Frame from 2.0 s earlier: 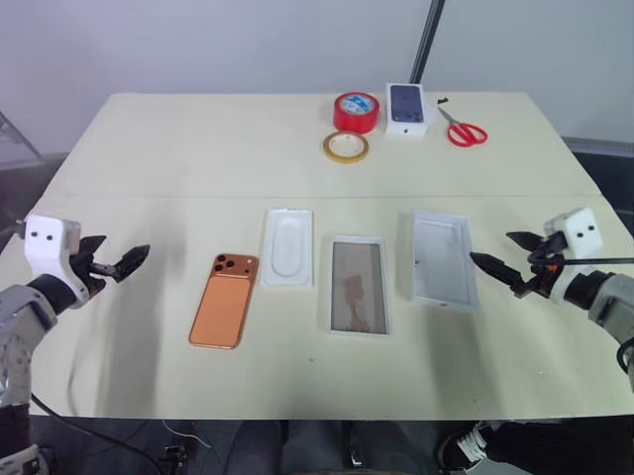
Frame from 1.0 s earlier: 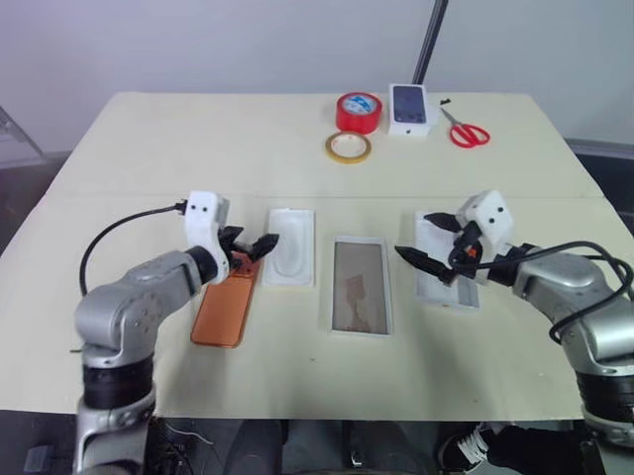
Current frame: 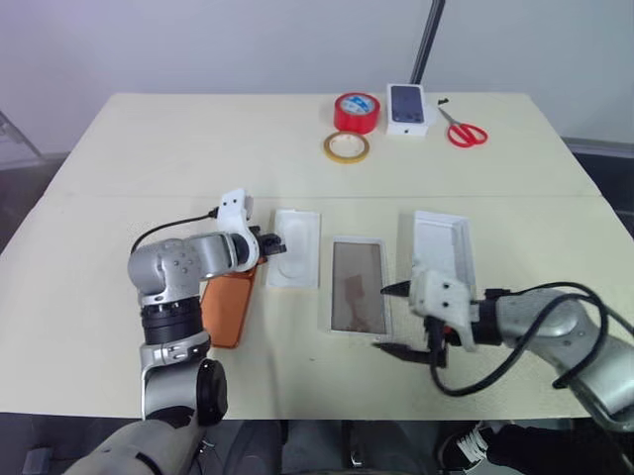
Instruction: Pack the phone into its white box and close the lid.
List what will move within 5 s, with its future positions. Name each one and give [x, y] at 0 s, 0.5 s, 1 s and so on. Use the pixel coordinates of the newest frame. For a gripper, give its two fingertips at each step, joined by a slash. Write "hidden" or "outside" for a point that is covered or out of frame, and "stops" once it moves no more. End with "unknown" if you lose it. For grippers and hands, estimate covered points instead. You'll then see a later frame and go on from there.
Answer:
white moulded insert tray: [294, 248] [277, 236] [268, 215] [306, 236] [316, 254] [316, 254] [316, 254] [325, 254] stops
white box base with brown interior: [359, 285] [351, 276] [327, 253] stops
left gripper: [286, 247]/[280, 244] [267, 233]/[261, 230] [253, 212]/[249, 210] [292, 232]/[288, 230] [319, 235]/[300, 240] [259, 224]/[222, 218] [248, 282]/[221, 251] [251, 283]/[222, 254] [247, 279]/[218, 249] [251, 281]/[222, 251] [236, 285]/[205, 265]
right gripper: [371, 343]/[380, 291] [352, 327]/[358, 311] [335, 300]/[338, 287] [354, 290]/[363, 248] [355, 280]/[366, 234] [327, 233]/[330, 229] [307, 238]/[310, 235] [319, 243]/[322, 239] [309, 246]/[312, 242] [329, 279]/[330, 275] [305, 274]/[306, 270]

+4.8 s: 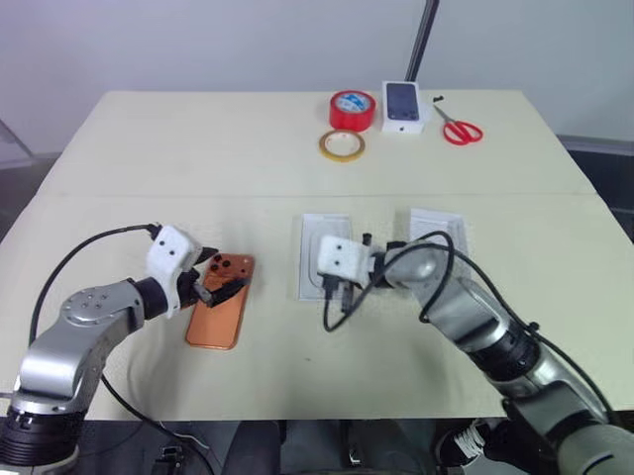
orange phone: [224, 301] [224, 301] [233, 299] [245, 296] [249, 294] [254, 292] [248, 293] [242, 294] [261, 274] [293, 243] [315, 240]
left gripper: [248, 279]/[219, 249] [219, 295]/[185, 288] [237, 301]/[206, 296] [255, 304]/[226, 301] [257, 299]/[232, 301] [261, 294]/[244, 299] [257, 291]/[244, 297] [253, 288]/[245, 294] [264, 272]/[261, 275] [295, 241]/[292, 244] [317, 232]/[310, 236]
right gripper: [323, 274]/[324, 270] [278, 274]/[279, 270] [271, 283]/[272, 279] [269, 289]/[269, 285] [272, 288]/[272, 284] [275, 287]/[275, 283] [271, 290]/[271, 286] [266, 292]/[266, 288] [291, 277]/[292, 274] [334, 252]/[335, 249] [361, 241]/[362, 239]

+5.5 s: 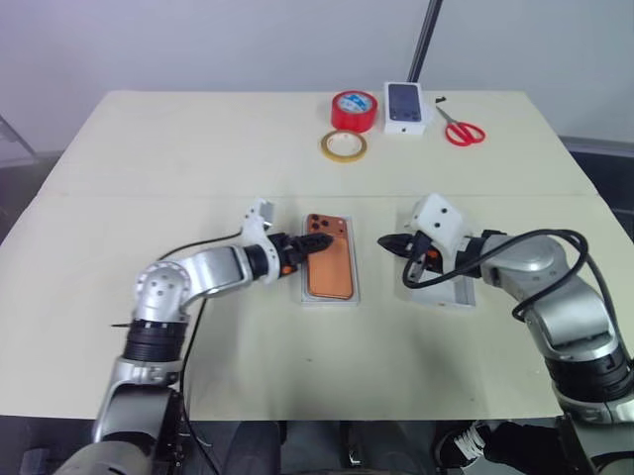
orange phone: [329, 256] [329, 258] [354, 262] [374, 268] [390, 274] [406, 280] stops
white moulded insert tray: [329, 259] [330, 259] [355, 263] [375, 269] [391, 275] [407, 281] [406, 280] [404, 279] [405, 278] hidden hidden
white box base with brown interior: [330, 260] [331, 260] [355, 264] [375, 270] [392, 276] [408, 282] stops
white box lid with orange phone picture: [444, 259] [444, 259] [453, 262] [462, 263] [471, 262] [479, 261] [433, 260] [374, 258] [348, 258] [361, 265] [375, 272]
left gripper: [334, 238]/[320, 242] [294, 257]/[289, 260] [325, 263]/[322, 266] [332, 267]/[330, 270] [330, 273]/[328, 275] [328, 278]/[327, 280] [324, 267]/[323, 269] [316, 246]/[315, 248] [328, 241]/[327, 243] [337, 258]/[336, 260] [345, 275]/[344, 277]
right gripper: [377, 241]/[378, 239] [364, 250]/[366, 247] [381, 264]/[383, 261] [401, 269]/[409, 262] [422, 270]/[436, 260] [442, 272]/[463, 257] [405, 260]/[416, 253] [359, 250]/[365, 245] [347, 243]/[351, 240] [375, 252]/[378, 249] [403, 261]/[406, 258]

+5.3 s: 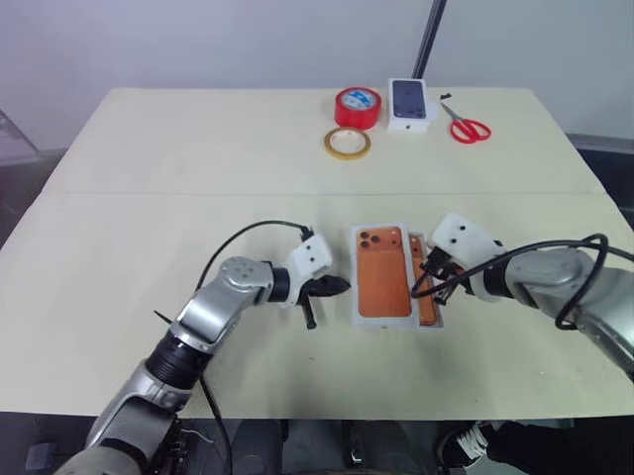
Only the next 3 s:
white box lid with orange phone picture: [382, 276] [402, 274] [410, 273] stops
left gripper: [351, 285]/[350, 287] [368, 283]/[367, 285] [376, 281]/[375, 283] [378, 279]/[377, 281] [384, 272]/[383, 274] [389, 265]/[388, 267] [387, 260]/[386, 262]
right gripper: [420, 266]/[422, 263] [430, 268]/[432, 265] [435, 271]/[437, 268] [435, 273]/[437, 270] [430, 288]/[432, 285] [426, 303]/[427, 300] [423, 307]/[424, 304]

